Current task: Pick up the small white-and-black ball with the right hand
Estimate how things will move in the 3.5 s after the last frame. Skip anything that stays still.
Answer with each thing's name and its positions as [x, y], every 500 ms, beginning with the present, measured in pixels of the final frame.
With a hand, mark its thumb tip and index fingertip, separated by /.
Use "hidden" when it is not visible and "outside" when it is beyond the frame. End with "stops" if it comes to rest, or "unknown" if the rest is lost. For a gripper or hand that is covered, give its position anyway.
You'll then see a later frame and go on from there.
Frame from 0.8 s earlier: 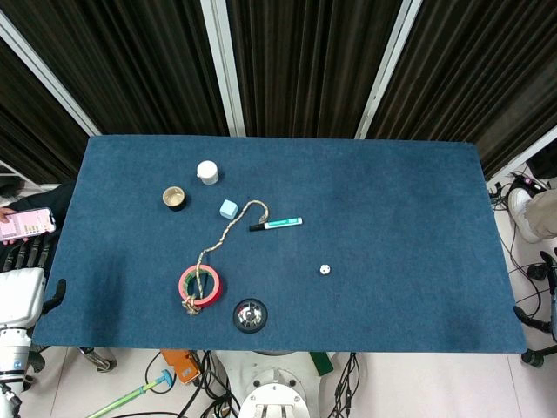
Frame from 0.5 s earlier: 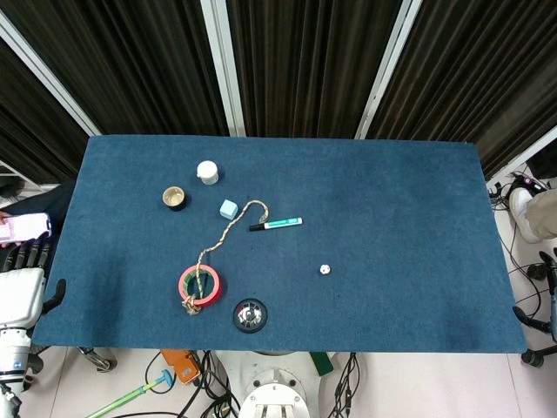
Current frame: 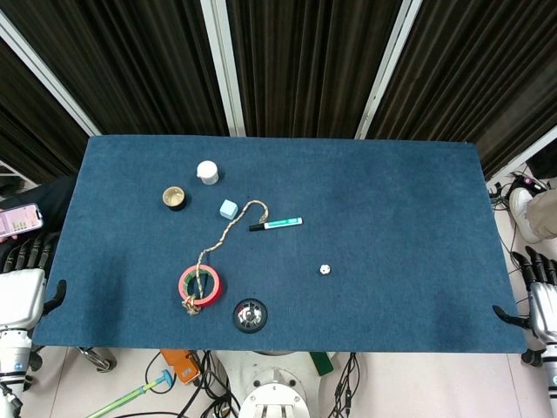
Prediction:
right robot hand: [493, 307]/[513, 253] [408, 286]/[402, 249] [367, 281]/[361, 254] [338, 277]/[333, 259] [331, 277]/[325, 262] [327, 275]/[322, 262] stops

